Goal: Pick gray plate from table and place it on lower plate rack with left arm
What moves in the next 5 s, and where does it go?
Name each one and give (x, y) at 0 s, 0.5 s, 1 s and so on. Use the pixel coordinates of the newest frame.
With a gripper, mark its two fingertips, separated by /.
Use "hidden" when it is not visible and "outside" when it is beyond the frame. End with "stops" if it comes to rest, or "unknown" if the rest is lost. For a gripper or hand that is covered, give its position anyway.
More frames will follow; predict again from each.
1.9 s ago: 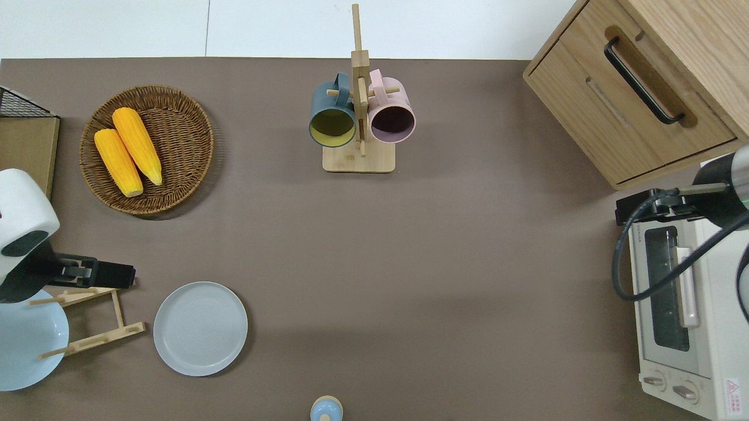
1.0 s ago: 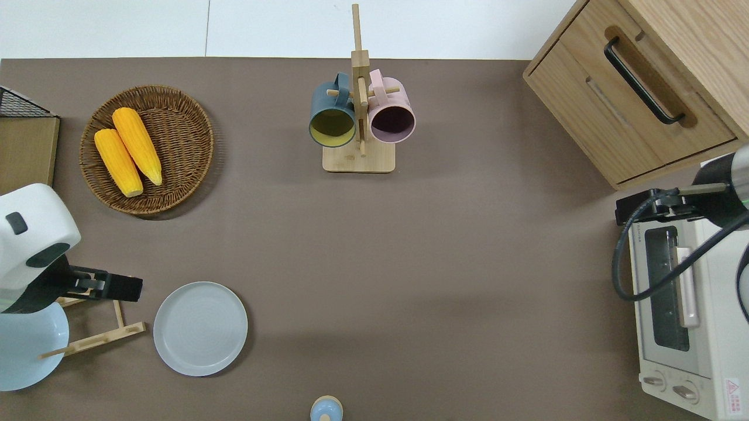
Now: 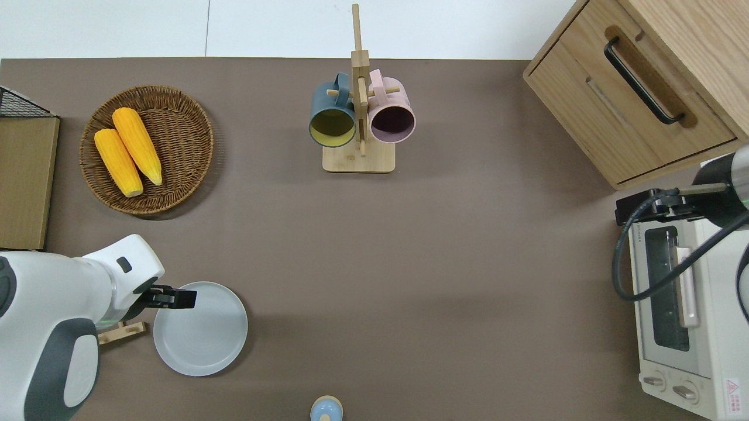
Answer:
gray plate: (200, 329) (200, 329) (200, 329) (200, 329) (202, 327) (212, 305) (198, 302) (174, 312) (137, 321) (107, 319) (96, 319)
robot's left gripper: (189, 298)/(140, 292) (208, 297)/(164, 287) (207, 293)/(167, 273) (202, 293)/(168, 269) (206, 291)/(177, 270) (188, 278)/(188, 278) (172, 277)/(172, 277) (147, 287)/(147, 287) (101, 295)/(101, 295) (45, 301)/(45, 301) (35, 314)/(35, 314)

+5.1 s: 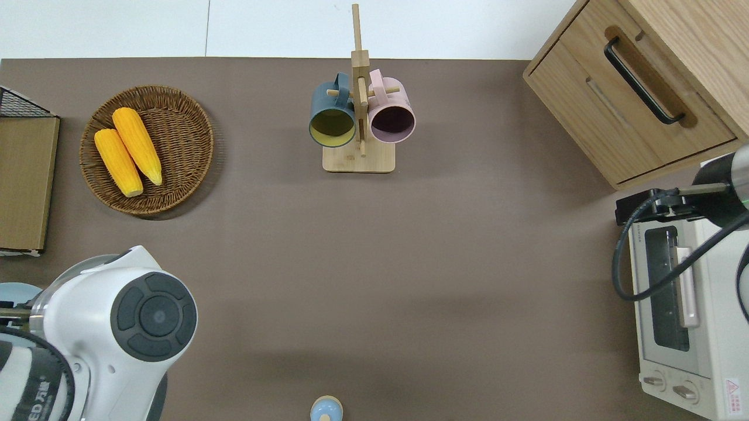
gray plate: (95, 319) (74, 314) (68, 314) (66, 314) (66, 313) (67, 313) (68, 314) (73, 316) (79, 316) stops
robot's left gripper: (34, 316)/(34, 316) outside outside (9, 347)/(9, 347) (13, 346)/(13, 346) (19, 347)/(19, 347) (17, 350)/(17, 350) (25, 350)/(25, 350) (32, 349)/(32, 349) (37, 348)/(37, 348) (41, 345)/(41, 345)

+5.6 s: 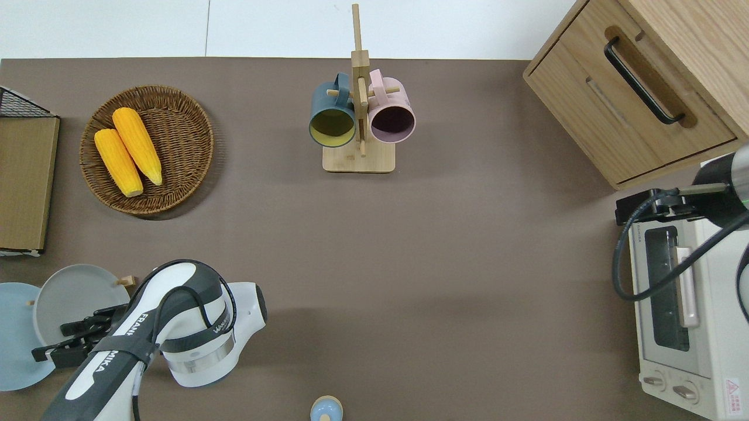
robot's left gripper: (59, 333)/(36, 354) (69, 326)/(36, 357) (86, 304)/(47, 333) (106, 273)/(46, 300) (124, 267)/(43, 279) (127, 248)/(58, 260) (150, 240)/(84, 250) (166, 242)/(99, 250) (133, 242)/(66, 243) (123, 246)/(57, 239) (133, 248)/(70, 237)

